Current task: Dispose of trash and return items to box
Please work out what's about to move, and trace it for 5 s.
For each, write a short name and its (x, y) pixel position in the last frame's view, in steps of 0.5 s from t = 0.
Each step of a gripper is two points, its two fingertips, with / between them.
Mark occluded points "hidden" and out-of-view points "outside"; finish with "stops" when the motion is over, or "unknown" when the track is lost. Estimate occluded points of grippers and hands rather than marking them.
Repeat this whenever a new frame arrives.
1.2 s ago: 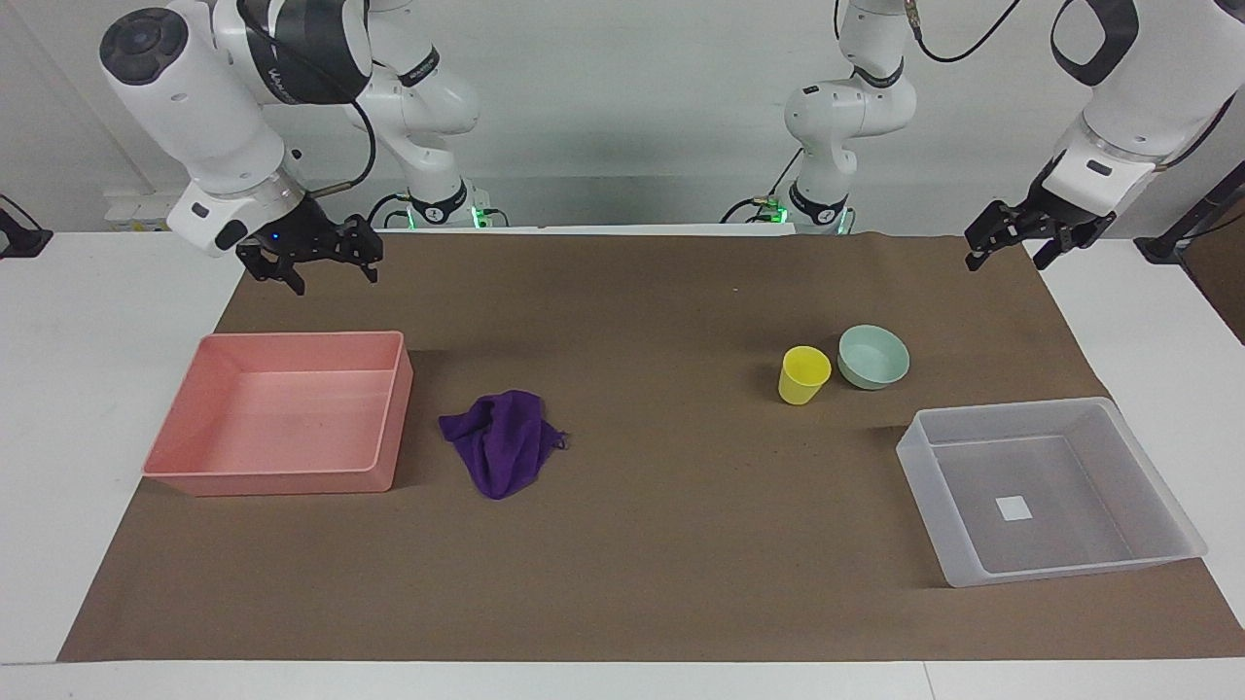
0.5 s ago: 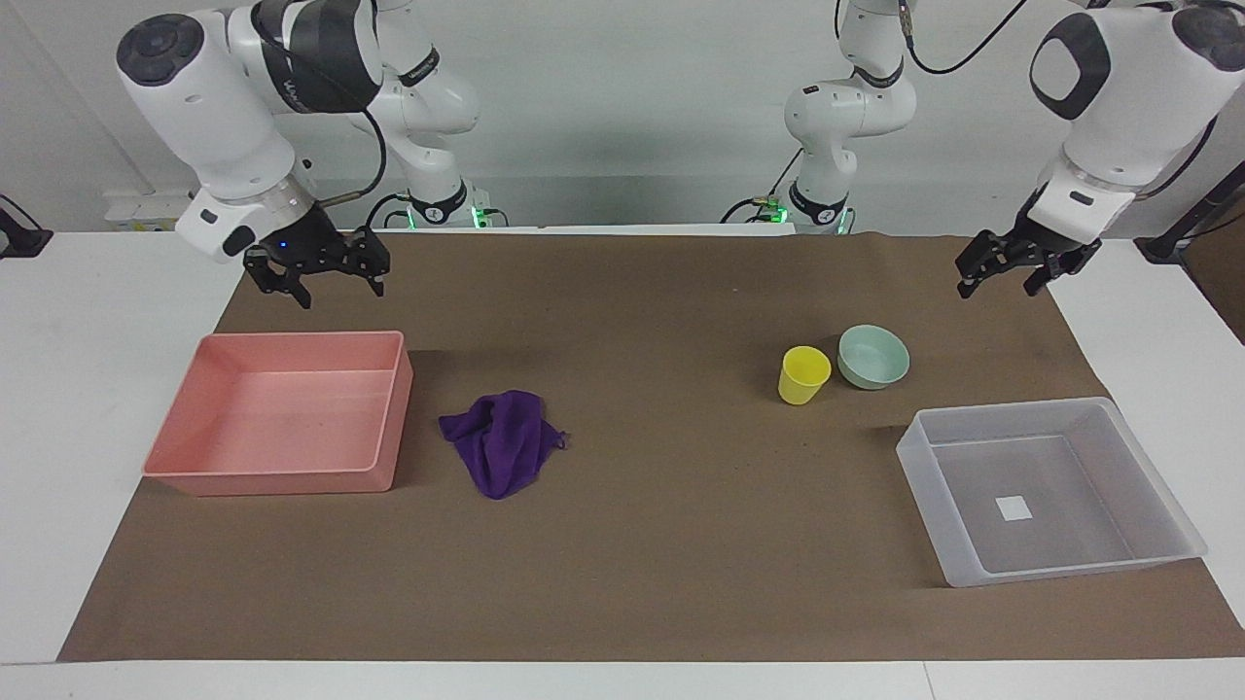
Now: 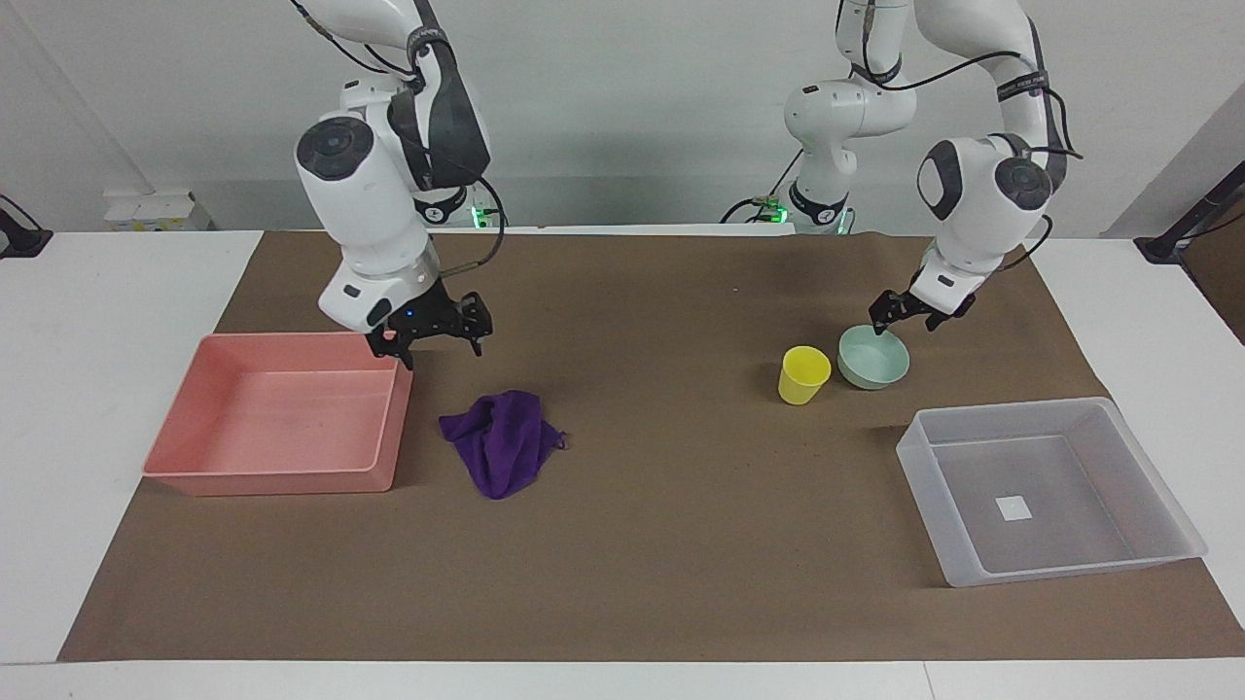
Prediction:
purple cloth: (502, 441) (502, 441) (502, 443) (480, 421) (426, 366) (313, 344) (295, 379) (318, 414) stops
mint green bowl: (873, 356) (858, 356) (863, 343) (964, 370) (1038, 471) (999, 492) stops
yellow cup: (803, 375) (803, 375) (803, 375) (803, 375) (803, 375) (803, 375) (803, 375) (803, 375) (805, 373) (811, 381) (912, 414)
robot's left gripper: (879, 333)/(927, 328) (856, 347)/(878, 343) (890, 343)/(892, 343) (998, 358)/(1000, 358) (1074, 461)/(1075, 461) (1021, 481)/(1023, 480) (1037, 465)/(1070, 452) (844, 365)/(896, 351) (806, 365)/(847, 351) (823, 370)/(826, 369) (940, 381)/(942, 381)
robot's right gripper: (413, 365)/(475, 352) (462, 420)/(518, 406) (488, 427)/(514, 421) (485, 395)/(487, 395) (434, 334)/(436, 334) (295, 305)/(297, 305) (293, 352)/(294, 352) (311, 393)/(321, 393) (287, 374)/(331, 370) (318, 344)/(380, 337) (336, 302)/(402, 293)

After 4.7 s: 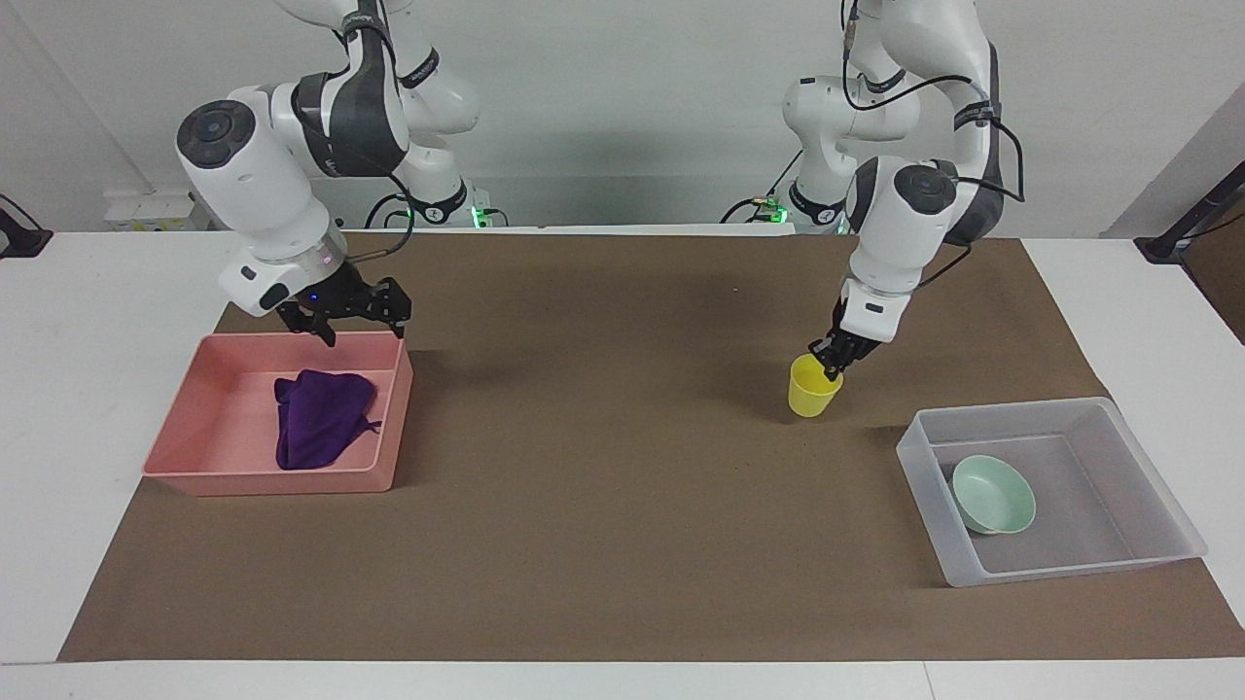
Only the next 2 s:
yellow cup: (813, 385) (959, 427) (1040, 462) (1004, 474) (994, 475)
robot's left gripper: (837, 381)/(839, 381) (1008, 391)/(1009, 390) (1051, 452)/(1052, 451) (1014, 464)/(1015, 461) (1023, 470)/(1050, 439)
robot's right gripper: (340, 339)/(403, 331) (326, 282)/(393, 274) (323, 265)/(391, 254) (313, 265)/(382, 257) (312, 264)/(381, 257)

